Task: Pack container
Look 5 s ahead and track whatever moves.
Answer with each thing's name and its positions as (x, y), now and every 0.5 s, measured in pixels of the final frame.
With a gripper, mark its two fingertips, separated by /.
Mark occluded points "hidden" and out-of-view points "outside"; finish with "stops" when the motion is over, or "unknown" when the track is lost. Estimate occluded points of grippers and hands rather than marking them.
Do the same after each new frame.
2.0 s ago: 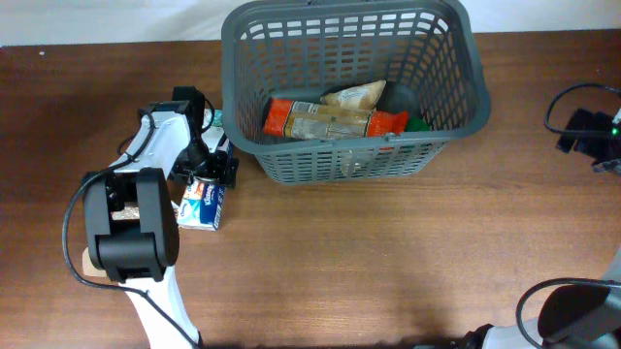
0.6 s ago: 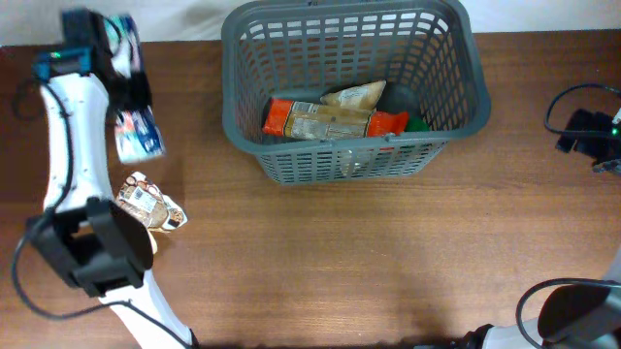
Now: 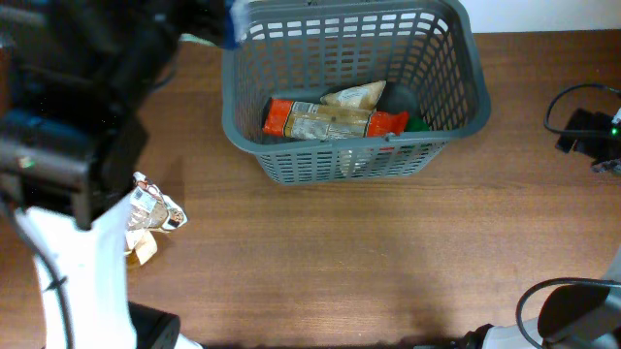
blue Kleenex tissue multipack: (209, 19) (317, 32) (357, 48) (363, 66) (345, 95) (332, 90) stops
robot's left gripper: outside outside (370, 48)/(380, 56) (362, 75)/(370, 83) (343, 65)/(369, 90) (322, 37)/(361, 70) (162, 25)/(229, 44) (96, 85)/(162, 71) (90, 164)/(155, 147) (25, 274)/(103, 241) (62, 198)/(134, 203)

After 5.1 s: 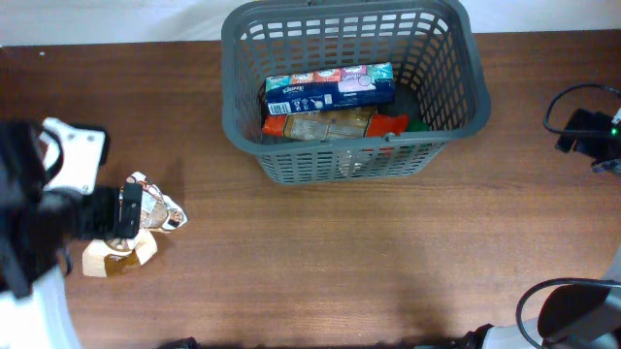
robot's left gripper: (70, 194)/(138, 200) (86, 199)/(150, 206) (53, 250)/(129, 256) (74, 240)/(137, 254) (94, 207)/(145, 216) (108, 194)/(155, 200) (109, 217)/(156, 223) (94, 223)/(142, 221) (102, 220)/(148, 218) (112, 224)/(155, 222) (116, 217)/(160, 219)

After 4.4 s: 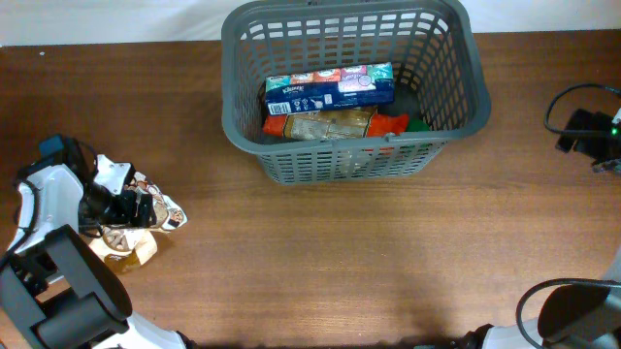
beige and brown food pouch: (132, 226) (136, 232) (140, 239) (143, 244) (144, 245) (144, 246) (145, 246) (146, 242) (122, 156) (206, 45) (329, 30)
robot's left gripper: (112, 225)/(155, 222) (116, 220)/(160, 221) (121, 230)/(165, 231) (128, 232)/(171, 232) (131, 236)/(173, 233) (126, 241)/(168, 236) (140, 240)/(154, 238) (140, 239)/(154, 237) (114, 151)/(127, 147) outside outside/(373, 0)

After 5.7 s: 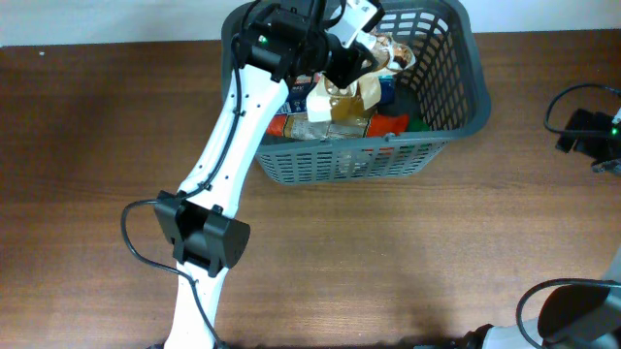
beige and brown food pouch: (355, 76) (324, 99) (304, 114) stops
robot's left gripper: (363, 54)/(374, 63) (335, 59)/(366, 80) outside/(365, 27) (217, 30)/(284, 75) (126, 107)/(214, 157) (54, 302)/(139, 327) outside outside (130, 285)/(193, 307) (197, 214)/(253, 239) (204, 197)/(258, 221)

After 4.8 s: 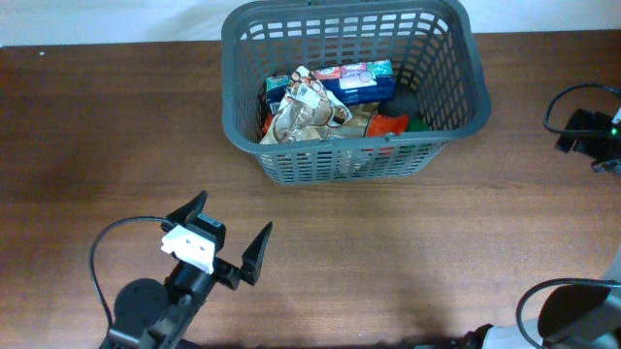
robot's left gripper: (211, 196)/(265, 223) (188, 202)/(243, 220) (171, 204)/(228, 217) (175, 201)/(232, 215) (184, 212)/(236, 224) stops
robot's right gripper: (562, 144)/(615, 168) (562, 144)/(615, 168) (562, 144)/(615, 168) (562, 144)/(615, 168) (563, 144)/(615, 168) (562, 144)/(615, 168) (563, 144)/(615, 168) (562, 144)/(615, 168) (564, 143)/(617, 168) (593, 140)/outside (613, 171)/outside

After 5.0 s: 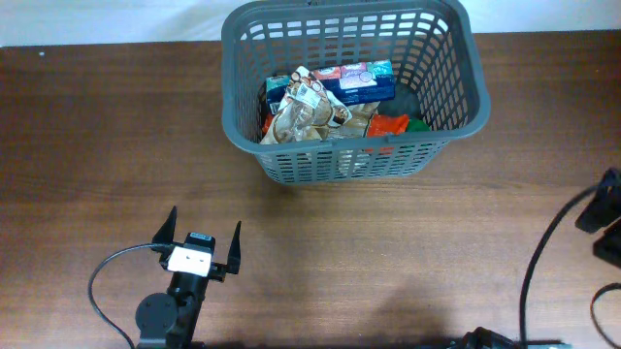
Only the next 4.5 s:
robot's right gripper: (613, 171)/outside (534, 168)/(613, 167) (493, 188)/(566, 171) (478, 211)/(546, 195) (471, 206)/(535, 194) (451, 205)/(505, 197) (441, 211)/(491, 204) (440, 212)/(489, 205) (431, 215)/(480, 205) (431, 215)/(480, 205)

